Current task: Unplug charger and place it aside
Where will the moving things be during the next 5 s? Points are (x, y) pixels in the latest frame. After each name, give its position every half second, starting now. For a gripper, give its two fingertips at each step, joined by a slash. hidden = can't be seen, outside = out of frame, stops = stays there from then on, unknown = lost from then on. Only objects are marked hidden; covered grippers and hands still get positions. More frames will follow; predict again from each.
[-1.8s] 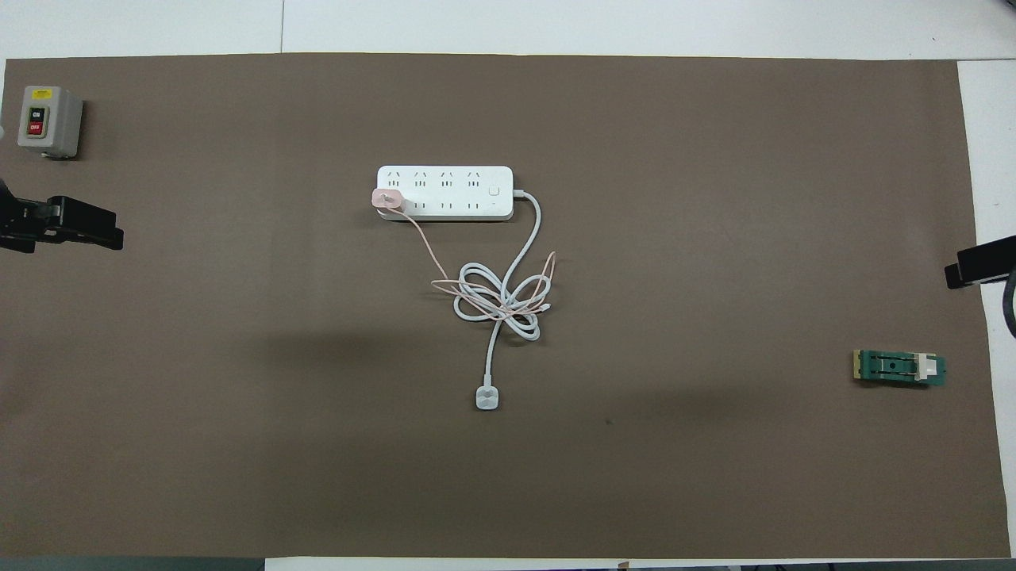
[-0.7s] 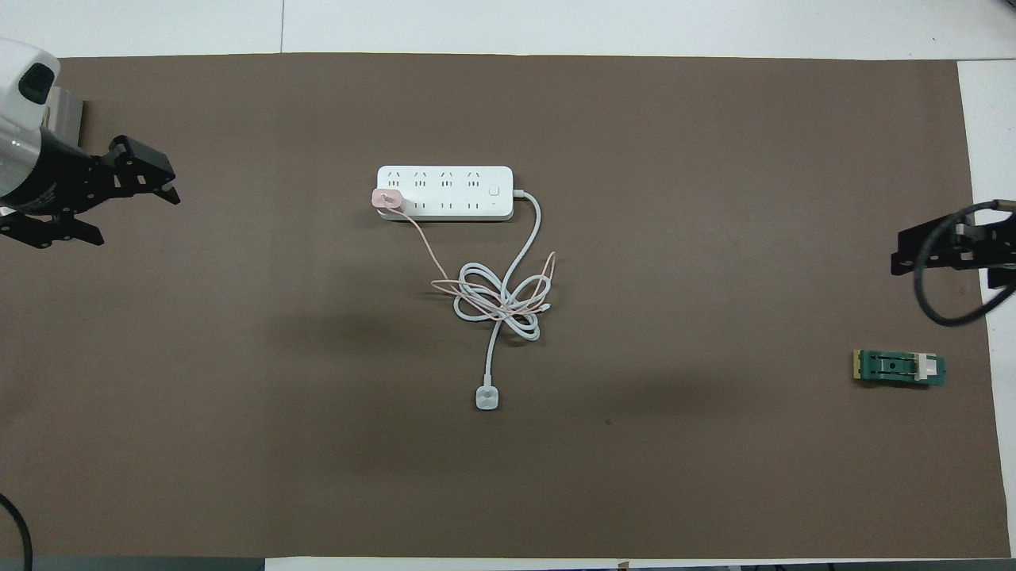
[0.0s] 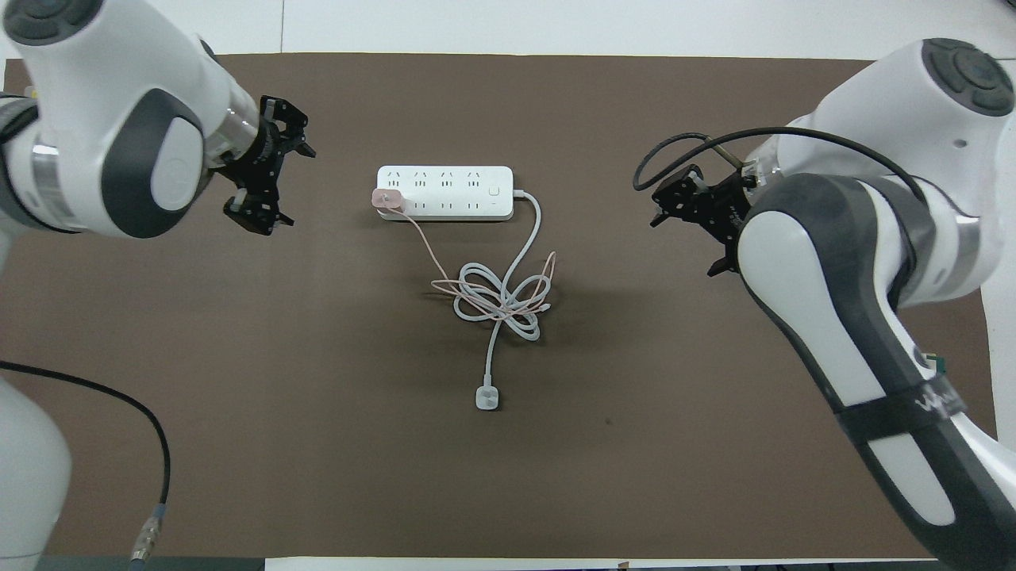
robot's left gripper: (304, 155)/(283, 218) (375, 166)/(375, 223) (376, 165)/(378, 221) (387, 173)/(388, 227) (389, 177)/(390, 230) (388, 176)/(388, 229) (387, 174)/(387, 228) (385, 173)/(385, 227) (386, 181)/(386, 223) (385, 194)/(385, 210) (384, 192)/(383, 209)
robot's right gripper: (714, 267)/(661, 223) (561, 238)/(542, 180) (509, 200)/(509, 144) (483, 216)/(480, 164) (474, 224)/(468, 172) (475, 224)/(467, 172) (481, 218)/(473, 166) stops

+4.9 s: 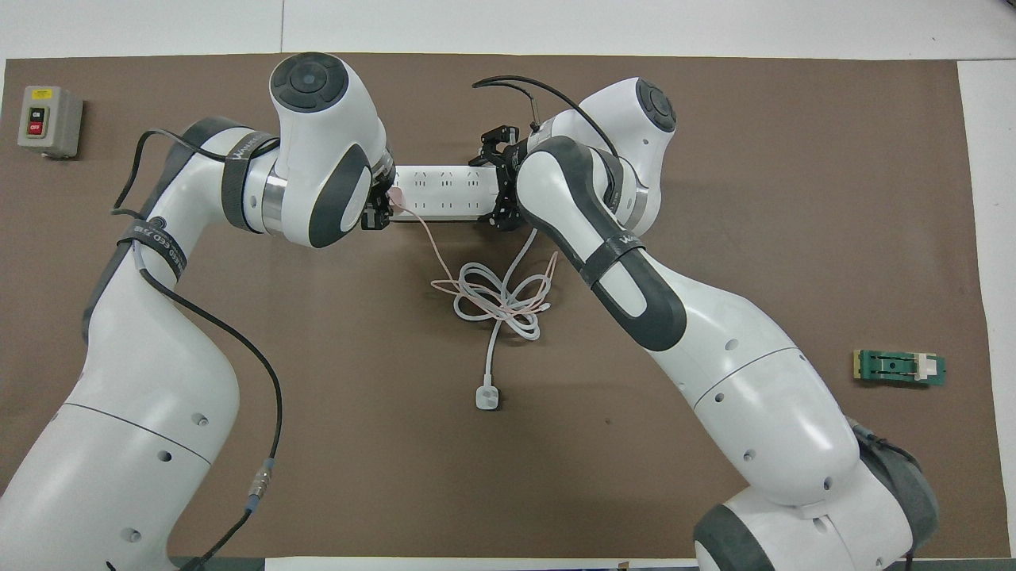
pink charger: (389, 198) (355, 187) (247, 214) (171, 297) (188, 368) (198, 388) (202, 416) (203, 430) stops
robot's left gripper: (385, 193)/(385, 210) (358, 177)/(355, 195) (260, 194)/(242, 206) (176, 290)/(155, 292) (208, 366)/(191, 365) (222, 381)/(206, 381) (195, 382)/(165, 382) (99, 354)/(50, 352) (52, 265)/outside (7, 248)/outside outside
robot's right gripper: (482, 217)/(473, 167) (482, 217)/(473, 167) (481, 219)/(472, 167) (481, 218)/(471, 166) (516, 189)/(505, 131) (591, 163)/(576, 97) (729, 157)/(692, 90) (845, 158)/(774, 131) (992, 164)/(906, 170) outside/(961, 273) outside/(941, 273)

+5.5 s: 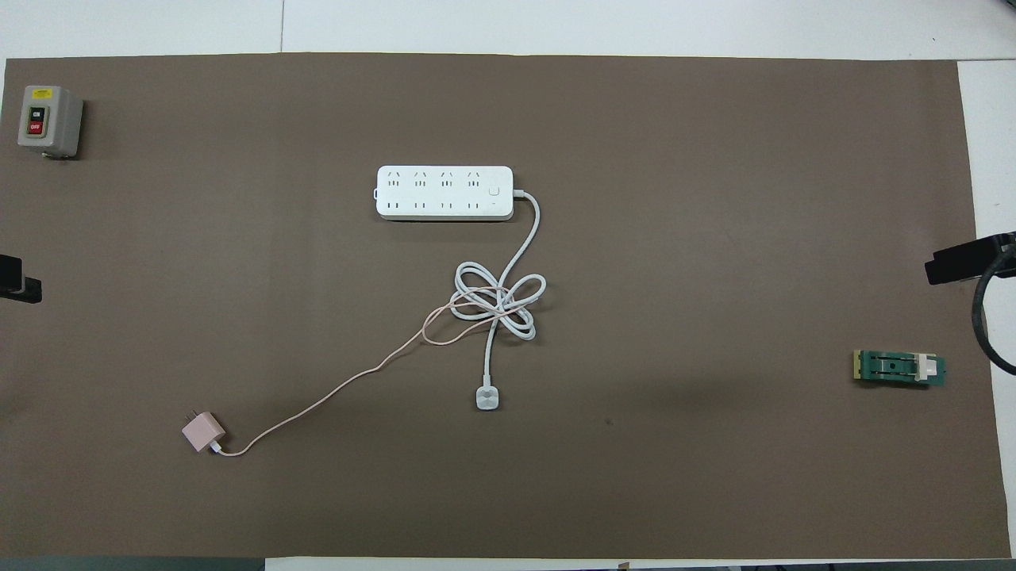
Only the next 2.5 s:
robot's left gripper: (28, 292)/outside (67, 271)/outside (85, 294)/outside (98, 275)/(13, 286) (118, 270)/(35, 279) (129, 269)/(46, 275)

